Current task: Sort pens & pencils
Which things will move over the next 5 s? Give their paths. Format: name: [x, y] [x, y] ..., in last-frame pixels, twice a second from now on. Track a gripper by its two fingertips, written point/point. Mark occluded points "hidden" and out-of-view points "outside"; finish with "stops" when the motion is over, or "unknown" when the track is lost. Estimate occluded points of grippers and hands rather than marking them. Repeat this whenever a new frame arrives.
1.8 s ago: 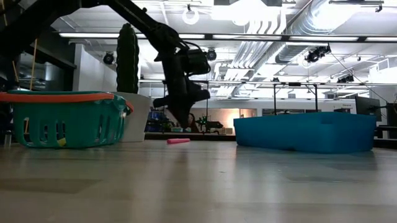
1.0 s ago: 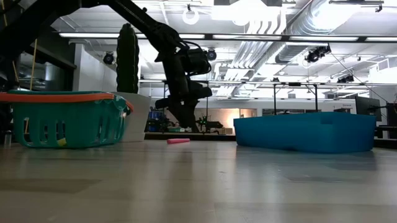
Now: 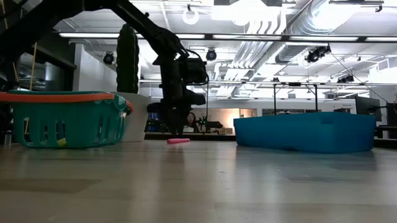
pink pen: [178, 141] [180, 141] [181, 141] [184, 139] [191, 129] [198, 116] [202, 93] [201, 74] [194, 43] [176, 19] [132, 27]
robot's left gripper: [175, 126]/[180, 125] [174, 129]/[179, 129] [172, 134]/[177, 133] [173, 134]/[176, 134] [175, 133]/[178, 132] [189, 109]/[190, 108] [192, 84]/[193, 84] [190, 67]/[191, 66] [185, 36]/[186, 35] [173, 9]/[173, 8] [120, 14]/[120, 13]

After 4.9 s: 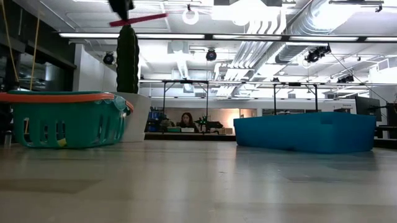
pink pen: [138, 20] [107, 55] hidden hidden [87, 136] [85, 140] stops
robot's left gripper: [130, 10]/[130, 9] [95, 42]/[95, 40] [79, 72]/[79, 71] [78, 97]/[80, 95] [84, 96]/[88, 94] [109, 56]/[112, 52] outside outside outside outside outside

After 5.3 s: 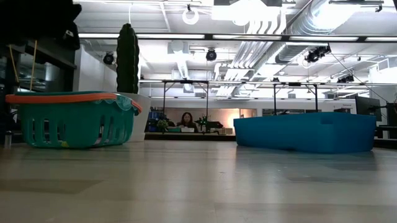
robot's left gripper: outside [63, 7]/[53, 1] stops

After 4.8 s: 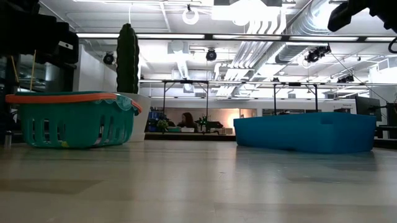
robot's right gripper: outside outside outside [347, 8]/[337, 14] [336, 67]/[329, 71] [329, 74]/[323, 77] stops

